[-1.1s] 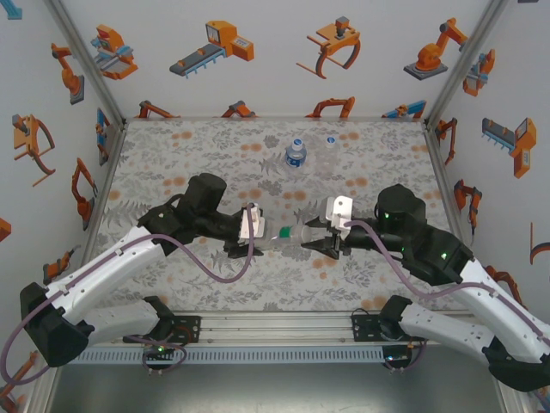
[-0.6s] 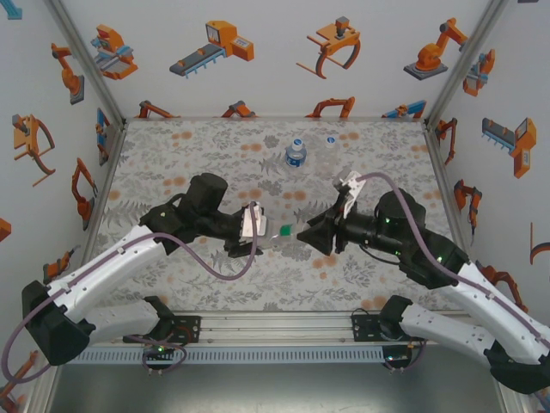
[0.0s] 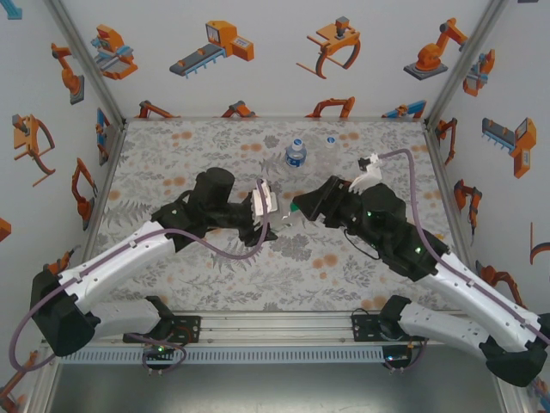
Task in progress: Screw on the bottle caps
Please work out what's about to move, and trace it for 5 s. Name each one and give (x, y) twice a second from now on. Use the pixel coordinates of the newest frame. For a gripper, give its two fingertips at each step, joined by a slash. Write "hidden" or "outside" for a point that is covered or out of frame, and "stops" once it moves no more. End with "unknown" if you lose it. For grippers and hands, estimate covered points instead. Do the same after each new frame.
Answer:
clear bottle with green label: (279, 216) (280, 203) (279, 197) (273, 178) (270, 153) stops
robot's left gripper: (283, 212)/(285, 231) (284, 198)/(291, 214) (273, 187)/(286, 208) (221, 176)/(241, 191) (205, 184)/(227, 199) (204, 184)/(226, 199) (204, 184)/(226, 199) (202, 183)/(226, 200) (191, 181)/(220, 192) (167, 195)/(197, 199) (161, 196)/(189, 196)
robot's right gripper: (307, 184)/(322, 189) (301, 169)/(312, 173) (294, 170)/(306, 172) (274, 145)/(287, 142) (260, 120)/(271, 116) (258, 126)/(269, 122) (256, 133)/(271, 126) (259, 123)/(277, 113) (292, 138)/(324, 125) (349, 186)/(380, 182) (373, 193)/(403, 196)

